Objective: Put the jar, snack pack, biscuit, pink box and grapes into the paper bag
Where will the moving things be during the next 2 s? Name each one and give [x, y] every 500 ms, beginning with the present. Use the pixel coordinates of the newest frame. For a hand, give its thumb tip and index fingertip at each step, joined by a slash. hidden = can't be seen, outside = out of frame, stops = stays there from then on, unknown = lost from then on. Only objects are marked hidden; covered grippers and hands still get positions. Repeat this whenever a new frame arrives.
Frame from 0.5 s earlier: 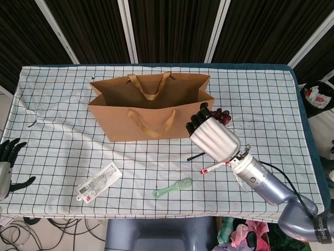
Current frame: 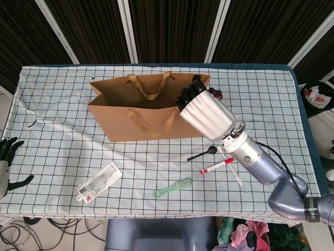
dark red grapes: [207, 98] [170, 94] hidden hidden hidden
left robot hand: [33, 176]/[23, 142] [32, 176]/[22, 141] [31, 177]/[21, 142] [29, 177]/[17, 142] [27, 177]/[14, 142]
right robot hand: [188, 109]/[179, 102] [153, 103]/[145, 96] [144, 101]/[129, 83] [199, 103]/[191, 73] [243, 105]/[241, 65]

